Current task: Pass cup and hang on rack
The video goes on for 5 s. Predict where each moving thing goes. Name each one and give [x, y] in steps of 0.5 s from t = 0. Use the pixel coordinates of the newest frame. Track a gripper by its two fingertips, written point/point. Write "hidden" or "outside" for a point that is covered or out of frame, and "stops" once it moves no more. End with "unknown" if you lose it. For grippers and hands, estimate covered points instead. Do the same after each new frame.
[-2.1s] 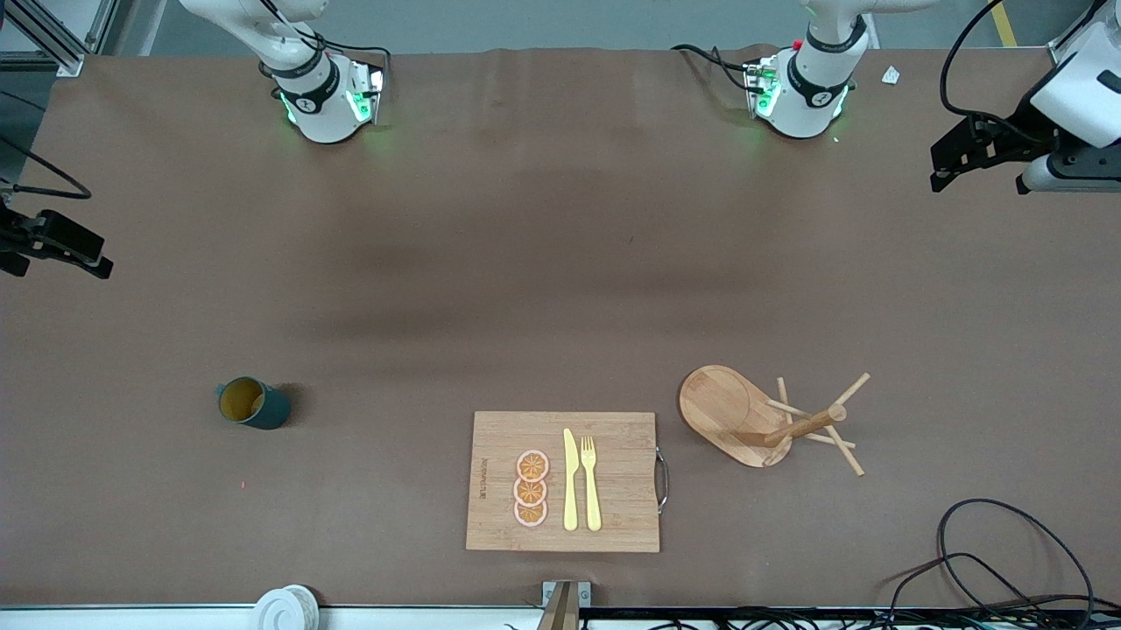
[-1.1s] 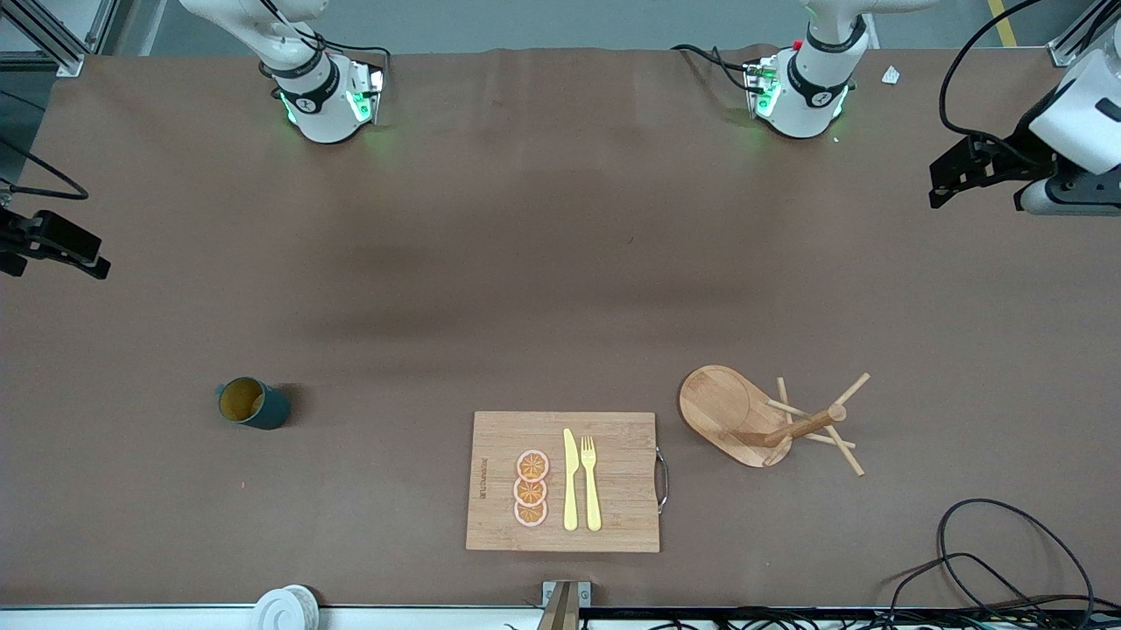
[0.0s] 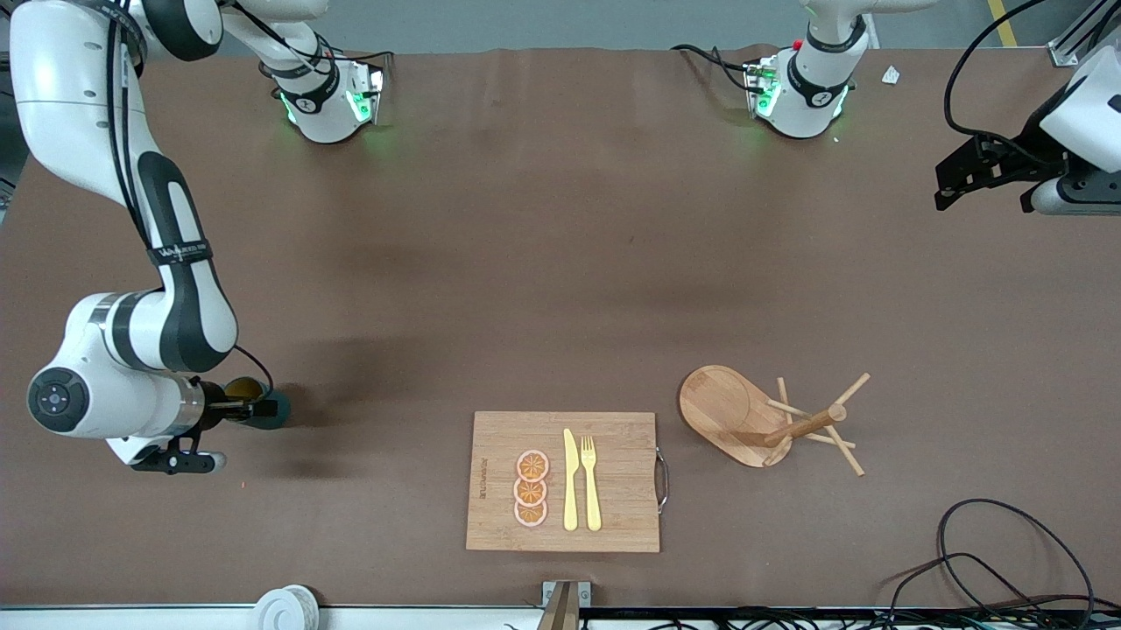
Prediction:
dark teal cup: [254, 403] [254, 403] [263, 414] [372, 385] [502, 347] [583, 324] stops
robot's left gripper: [940, 204]/[1019, 206] [946, 203]/[1025, 205] [951, 204]/[1031, 205] [954, 204]/[1035, 204] [954, 204]/[1034, 204] [960, 205]/[1040, 205] [941, 219]/[1019, 219] [848, 255]/[920, 258] [696, 289]/[759, 281] [594, 302]/[646, 288] [557, 307]/[596, 286]
robot's right gripper: [221, 406]/[270, 408] [250, 406]/[274, 406] [264, 412]/[266, 412] [372, 405]/[374, 405] [544, 332]/[546, 332] [606, 315]/[609, 315] [557, 342]/[593, 349] [337, 413]/[397, 419] [126, 409]/[193, 409] [70, 308]/[142, 309] [25, 258]/[100, 263]

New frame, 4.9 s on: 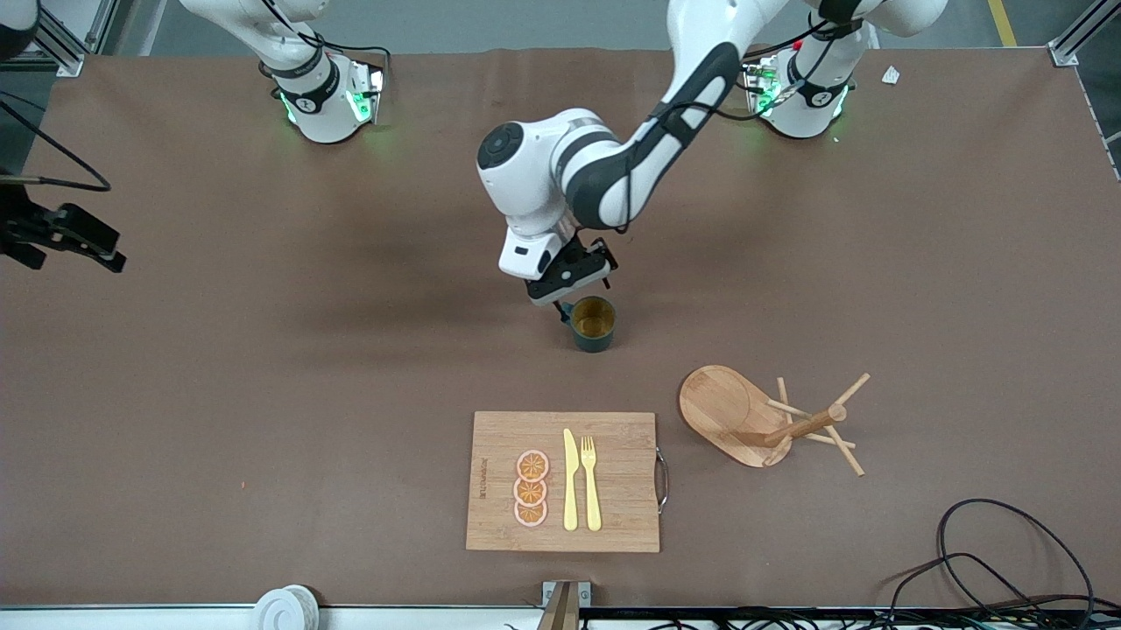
dark teal cup: [590, 324] [590, 324] [590, 324] [594, 326] [595, 334] [606, 341] [630, 348] [679, 354] [695, 358] [708, 369] [716, 386]
robot's left gripper: [560, 305]/[604, 285] [557, 314]/[591, 292] [562, 314]/[587, 298] [568, 316]/[586, 303] [574, 317]/[583, 311] [579, 338]/[588, 331] [587, 329]/[597, 321] [647, 332]/[657, 322] [675, 337]/[683, 327] [697, 349]/[702, 337] [717, 381]/[718, 367]
robot's right gripper: [44, 262]/[118, 266] [15, 256]/[90, 262] [17, 257]/[93, 262] [17, 257]/[93, 262] [16, 257]/[92, 262] [0, 255]/[78, 261] outside/[72, 261] stops

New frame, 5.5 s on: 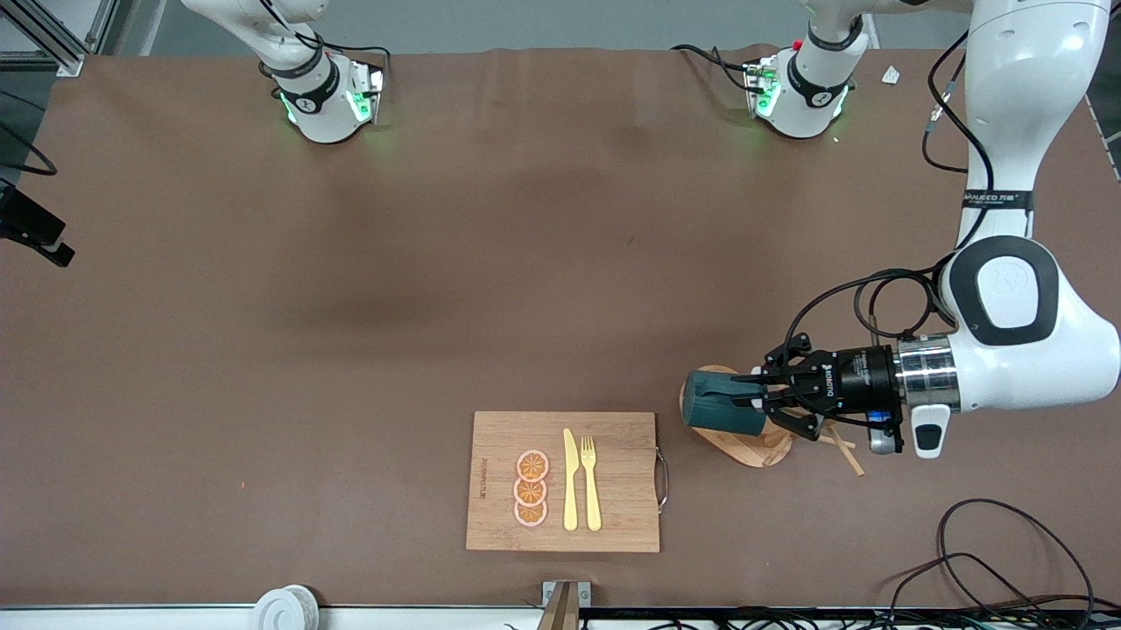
dark teal cup: [723, 403] [731, 407] [763, 411] stops
robot's left gripper: [734, 399]/[733, 385] [740, 406]/[740, 392] [777, 412]/[776, 398] [777, 415]/[775, 400] [789, 418]/[788, 404] [789, 421]/[786, 386] [813, 422]/[808, 359] [850, 387]/[852, 328] [884, 348]/[919, 311] [931, 267]/[1001, 257] [921, 204]/[993, 199]

